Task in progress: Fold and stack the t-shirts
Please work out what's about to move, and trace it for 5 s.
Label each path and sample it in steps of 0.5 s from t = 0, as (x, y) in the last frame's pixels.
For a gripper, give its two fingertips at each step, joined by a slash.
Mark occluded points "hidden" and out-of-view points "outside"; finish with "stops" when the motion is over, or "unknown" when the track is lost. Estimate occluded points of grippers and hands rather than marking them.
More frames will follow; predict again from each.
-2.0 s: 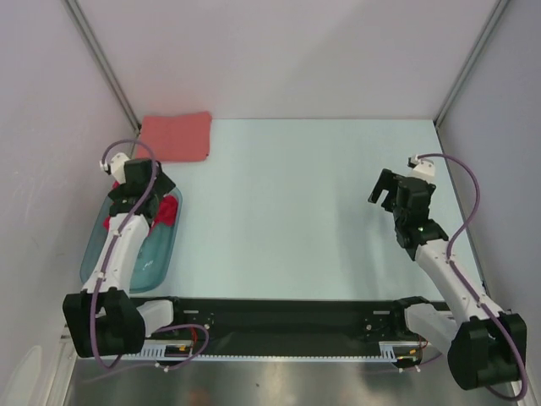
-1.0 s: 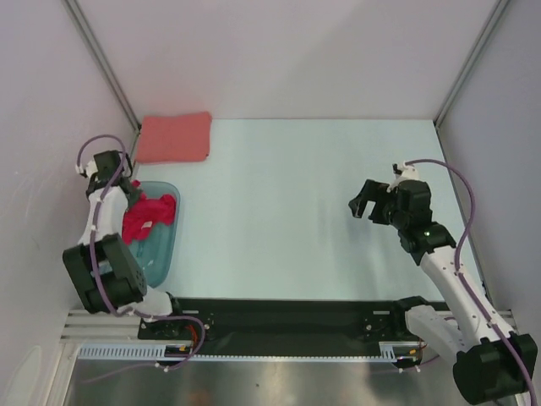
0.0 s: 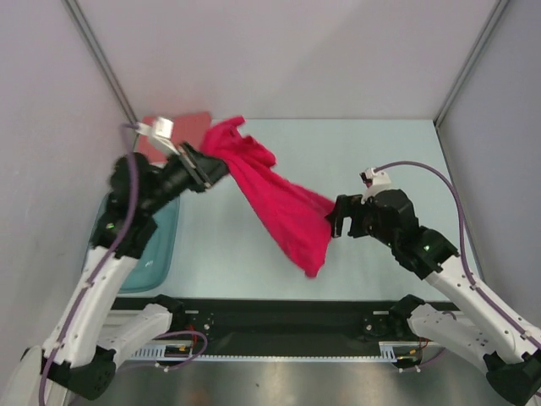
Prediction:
crimson t-shirt: (275, 196) (283, 247) (283, 247) (283, 247) (284, 246) (274, 225) (237, 197) (257, 211) (372, 223) (387, 223) (324, 216)
robot's left gripper: (233, 161)/(235, 160) (224, 232)/(240, 228) (287, 278)/(302, 282) (304, 278)/(315, 281) (302, 263)/(302, 263) (255, 210)/(255, 210) (79, 143)/(79, 143) (49, 132)/(49, 132) (243, 224)/(243, 224) (252, 244)/(252, 244) (219, 255)/(220, 255)
robot's right gripper: (324, 218)/(350, 214) (326, 245)/(351, 245) (340, 236)/(353, 240) (338, 237)/(349, 241) (334, 236)/(341, 240) (335, 211)/(335, 211) (400, 114)/(400, 114) (435, 136)/(435, 136) outside (418, 46)/(418, 46) (307, 113)/(307, 113)

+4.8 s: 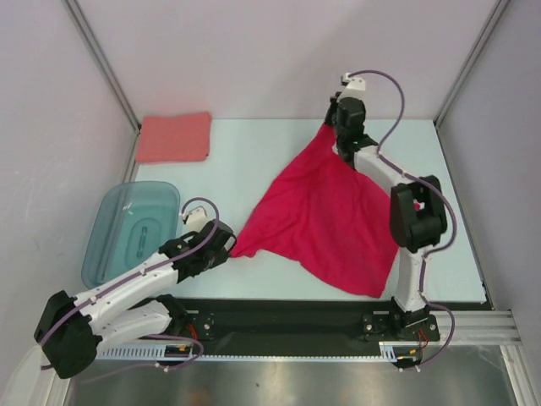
crimson t-shirt: (325, 216) (320, 216) (321, 213) (321, 213) (322, 212) (323, 211) (323, 211) (324, 210) (321, 206) stops
robot's left gripper: (223, 253)/(223, 253) (204, 257)/(226, 248) (248, 222)/(260, 223) (281, 220)/(294, 224) (282, 221)/(282, 221) (273, 207)/(287, 210) (270, 221)/(284, 222) (263, 220)/(278, 221) (273, 225)/(283, 226) (284, 213)/(292, 214) (281, 214)/(281, 214)
robot's right gripper: (331, 106)/(331, 106) (283, 115)/(296, 116) (351, 182)/(366, 189) (362, 233)/(377, 242) (375, 234)/(388, 245) (382, 235)/(394, 246) (385, 241)/(391, 246) (394, 226)/(394, 226) (402, 206)/(414, 214) (364, 227)/(377, 232) (355, 228)/(368, 233)

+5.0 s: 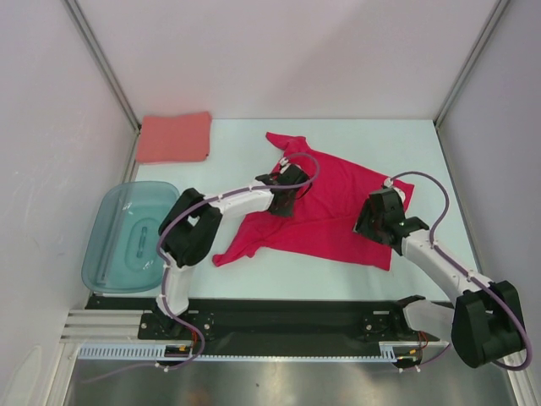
crimson t-shirt: (321, 206) (302, 201) (301, 198) stops
robot's left gripper: (280, 213)/(280, 213) (210, 157)/(210, 157) (205, 172)/(222, 170) (266, 199)/(281, 199) (281, 182)/(298, 181) (209, 198)/(226, 194) (200, 215)/(218, 210) (203, 219)/(221, 215) (210, 229)/(225, 225) (218, 248)/(228, 243) (226, 242)/(234, 238)
robot's right gripper: (354, 228)/(367, 233) (349, 231)/(359, 238) (354, 230)/(364, 237) (358, 217)/(368, 223) (368, 204)/(380, 210) (331, 199)/(348, 202) (249, 249)/(264, 246) (248, 239)/(259, 238) (266, 231)/(266, 231) (276, 234)/(278, 234) (285, 231)/(295, 231)

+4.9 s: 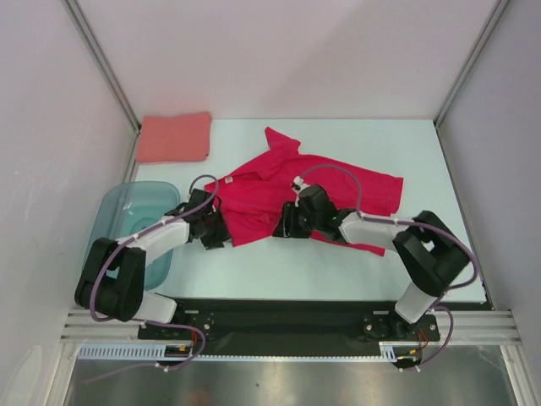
crimson t-shirt: (303, 195) (303, 195) (302, 196) (302, 196) (302, 196) (302, 196) (302, 196) (302, 196) (301, 186) (300, 170) (267, 139)
robot's left gripper: (223, 244)/(232, 240) (231, 241)/(238, 237) (236, 239)/(236, 239) (226, 246)/(235, 241) (229, 247)/(235, 244) (232, 245)/(232, 245) (235, 240)/(235, 240) (235, 238)/(235, 238) (231, 224)/(231, 224) (215, 141)/(215, 141) (73, 81)/(73, 81)
robot's right gripper: (274, 234)/(284, 234) (309, 232)/(319, 234) (342, 230)/(353, 236) (368, 234)/(377, 244) (368, 237)/(377, 246) (381, 239)/(389, 249) (383, 251)/(388, 261) (380, 245)/(384, 253) (382, 248)/(382, 248) (410, 164)/(410, 164) (470, 111)/(470, 111)

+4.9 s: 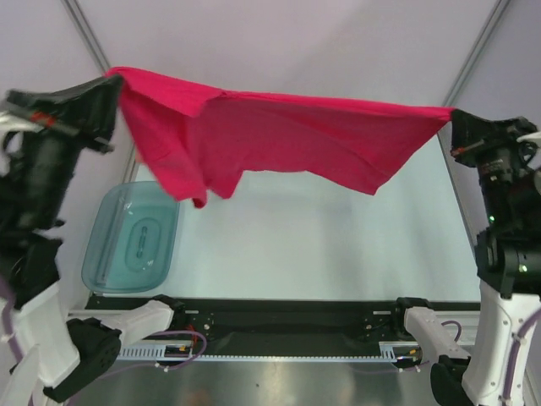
crimson t-shirt: (264, 134) (282, 163) (301, 192) (313, 211) (295, 179) (277, 147) (264, 131) (285, 196) (316, 221) (318, 216) (320, 210)
robot's left gripper: (117, 71)/(117, 71) (92, 79)/(92, 79) (247, 124)/(247, 124) (270, 124)/(270, 124) (258, 96)/(258, 96) (178, 27)/(178, 27) (43, 46)/(43, 46) (185, 47)/(185, 47) (265, 127)/(265, 127) (266, 123)/(266, 123) (262, 118)/(262, 118)
robot's right gripper: (458, 110)/(458, 110) (472, 123)/(472, 123) (409, 167)/(409, 167) (415, 166)/(415, 166) (420, 148)/(420, 148) (460, 88)/(460, 88) (483, 72)/(483, 72) (441, 118)/(441, 118) (408, 166)/(408, 166) (410, 157)/(410, 157) (408, 158)/(408, 158)

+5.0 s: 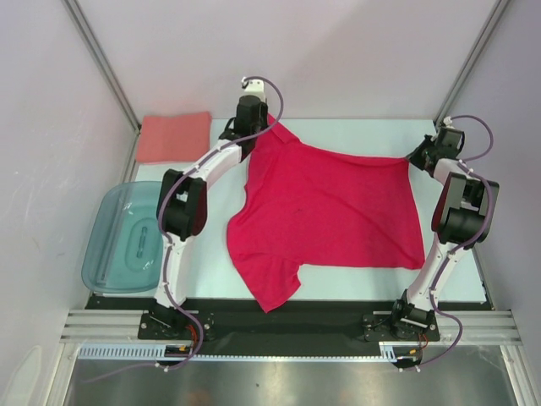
crimson t-shirt: (320, 210) (315, 196) (303, 162) (274, 135) (276, 171) (309, 173) (311, 154) (299, 182) (299, 197) stops
robot's left gripper: (262, 113)/(262, 113) (259, 117)/(259, 117) (205, 60)/(205, 60) (74, 78)/(74, 78) (151, 46)/(151, 46) (210, 17)/(210, 17) (183, 58)/(183, 58) (194, 205)/(194, 205) (210, 250)/(210, 250) (206, 253)/(206, 253) (203, 261)/(205, 259)
robot's right gripper: (408, 158)/(408, 158) (411, 158)/(411, 158) (431, 115)/(431, 115) (469, 88)/(469, 88) (445, 111)/(445, 111) (430, 99)/(430, 99) (432, 112)/(432, 112) (401, 222)/(401, 222) (411, 239)/(411, 239) (404, 245)/(404, 245) (399, 245)/(401, 246)

